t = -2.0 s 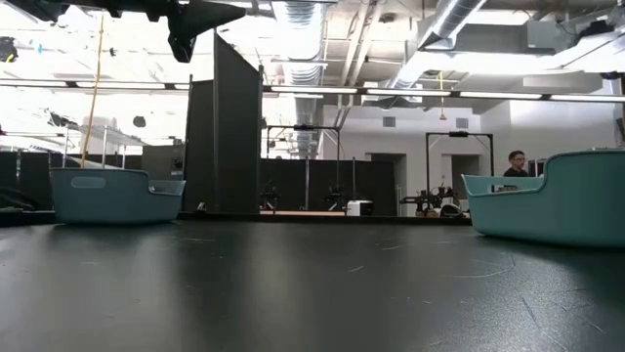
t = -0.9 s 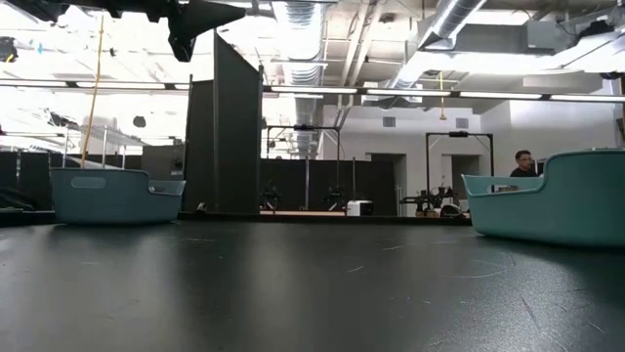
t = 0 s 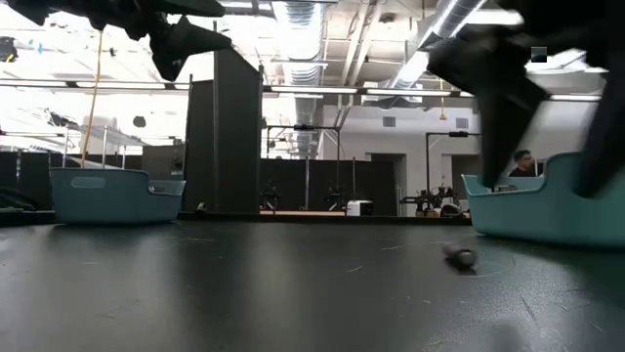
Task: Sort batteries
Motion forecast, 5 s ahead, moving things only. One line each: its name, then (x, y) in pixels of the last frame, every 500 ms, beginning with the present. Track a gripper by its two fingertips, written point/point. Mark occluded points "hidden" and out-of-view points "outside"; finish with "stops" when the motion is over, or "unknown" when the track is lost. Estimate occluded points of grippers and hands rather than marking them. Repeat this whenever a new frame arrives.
black and copper battery: (461, 257) (380, 253) (380, 252) (385, 254) (383, 254) (412, 234) (461, 202) (510, 169) hidden hidden hidden
left gripper: (231, 42)/(225, 12) (231, 42)/(225, 12) (230, 44)/(224, 13) (230, 44)/(224, 13) (230, 44)/(224, 13) (231, 43)/(225, 13) (233, 42)/(228, 12) (234, 41)/(230, 12) (225, 35)/(222, 9) (209, 26)/(207, 4) (188, 46)/(186, 39)
right gripper: (488, 187)/(583, 196) (377, 233)/(446, 253) (368, 252)/(411, 263) (371, 256)/(395, 263) (370, 257)/(390, 262) (400, 236)/(417, 241) (452, 202)/(465, 206) (504, 167)/(513, 171) (514, 128)/(521, 132) (497, 87)/(503, 90) (512, 3)/(515, 6)

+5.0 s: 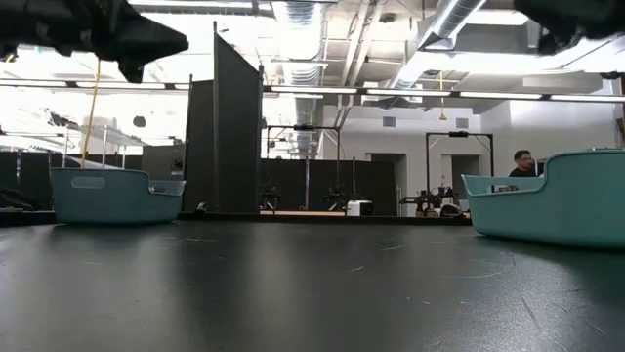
left gripper: (188, 46)/(186, 39) (194, 76)/(193, 72) (186, 77)/(185, 73) (177, 78)/(176, 74) (170, 80)/(169, 77) (170, 87)/(169, 83) (171, 93)/(170, 89) stops
right gripper: (512, 3)/(515, 6) (503, 22)/(506, 26) (502, 41)/(505, 45) (502, 60)/(504, 63) (501, 74)/(503, 77) stops

